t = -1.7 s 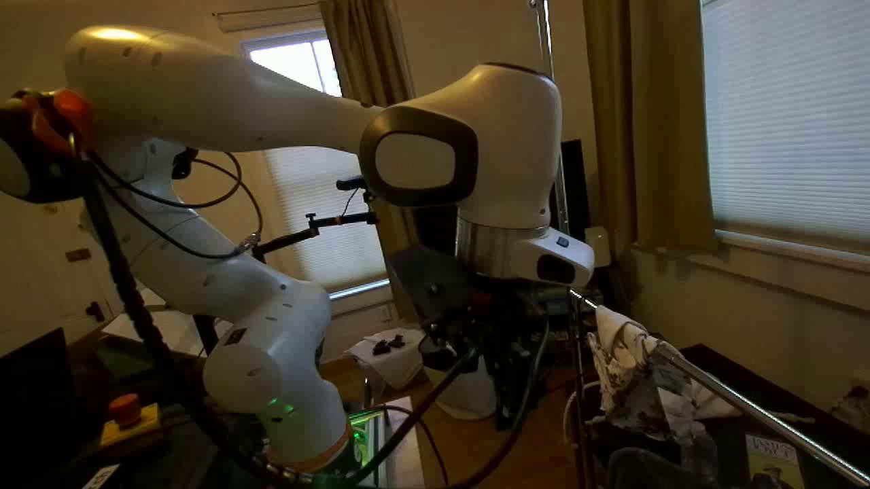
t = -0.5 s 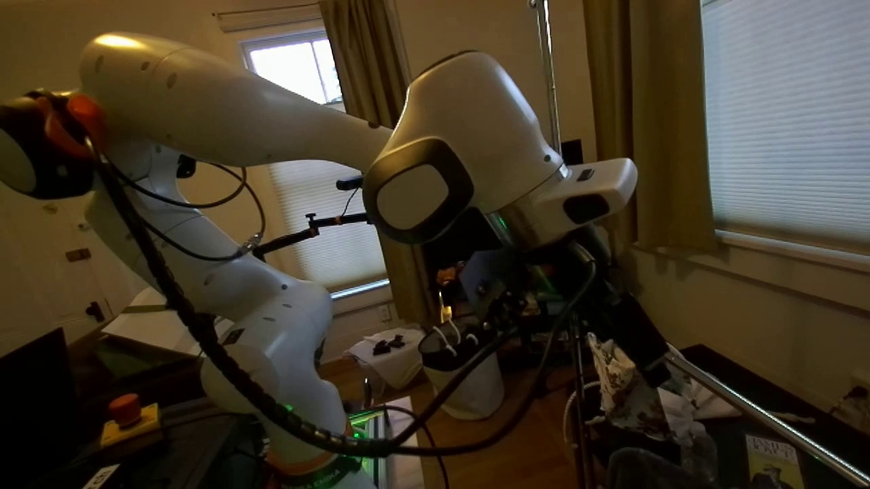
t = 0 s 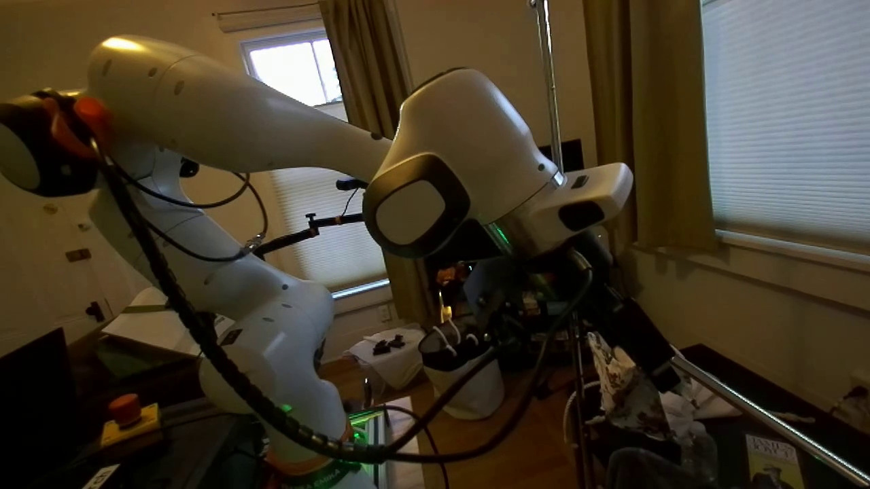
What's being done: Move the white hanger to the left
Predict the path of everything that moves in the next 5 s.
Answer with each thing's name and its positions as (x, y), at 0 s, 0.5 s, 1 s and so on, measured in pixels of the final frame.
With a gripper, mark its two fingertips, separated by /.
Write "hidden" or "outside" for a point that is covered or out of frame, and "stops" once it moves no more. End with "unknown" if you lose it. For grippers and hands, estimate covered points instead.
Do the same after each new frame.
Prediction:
gripper: (671, 385)/(621, 345) (671, 384)/(621, 345) (671, 384)/(621, 345) (671, 384)/(621, 345) (672, 363)/(625, 325) (774, 113)/(701, 118) outside outside outside outside outside

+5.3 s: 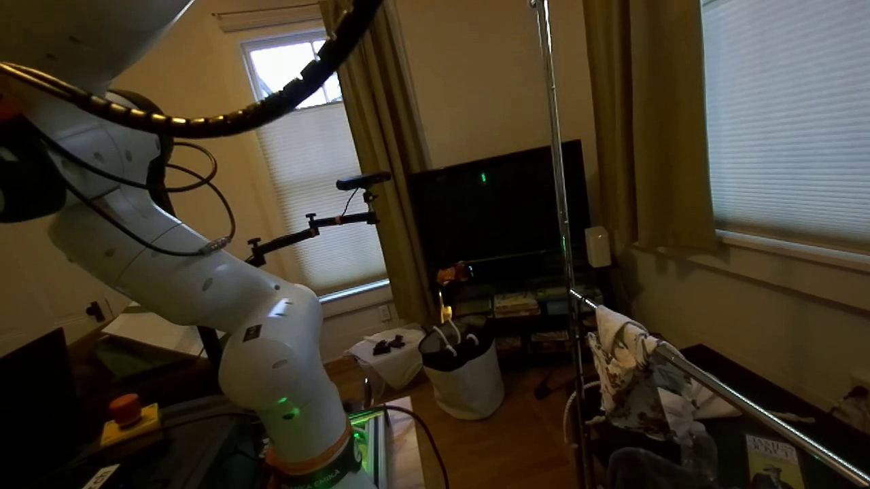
gripper: outside outside outside outside outside outside outside outside outside outside (509, 116)/(507, 118)

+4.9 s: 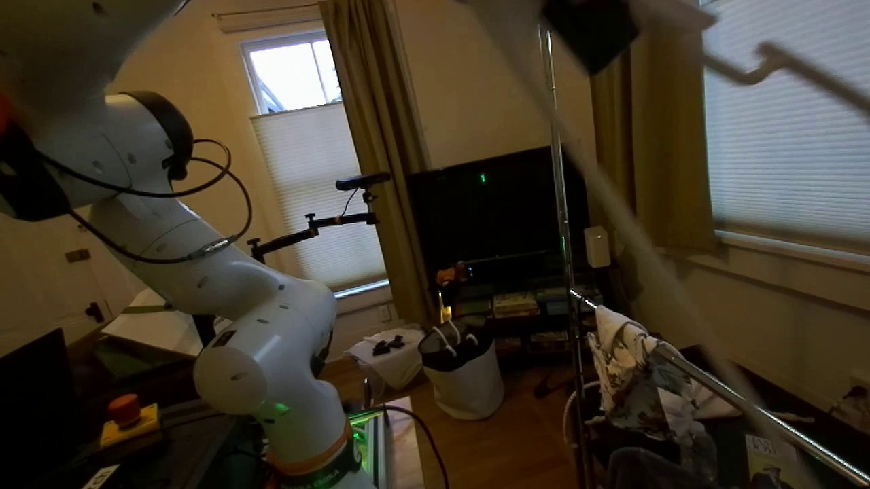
white plastic hanger: (754, 197) (483, 219) (498, 97) (495, 50) (487, 16) (505, 21) (523, 25) (529, 26) (531, 27) (537, 31) (555, 43)
gripper: (632, 47)/(626, 52) (392, 132)/(391, 133) (453, 42)/(451, 44) outside (433, 2)/(432, 3) outside (477, 13)/(476, 14) (481, 16)/(480, 17) (485, 20)/(484, 21) (495, 16)/(494, 17) (497, 9)/(486, 15)

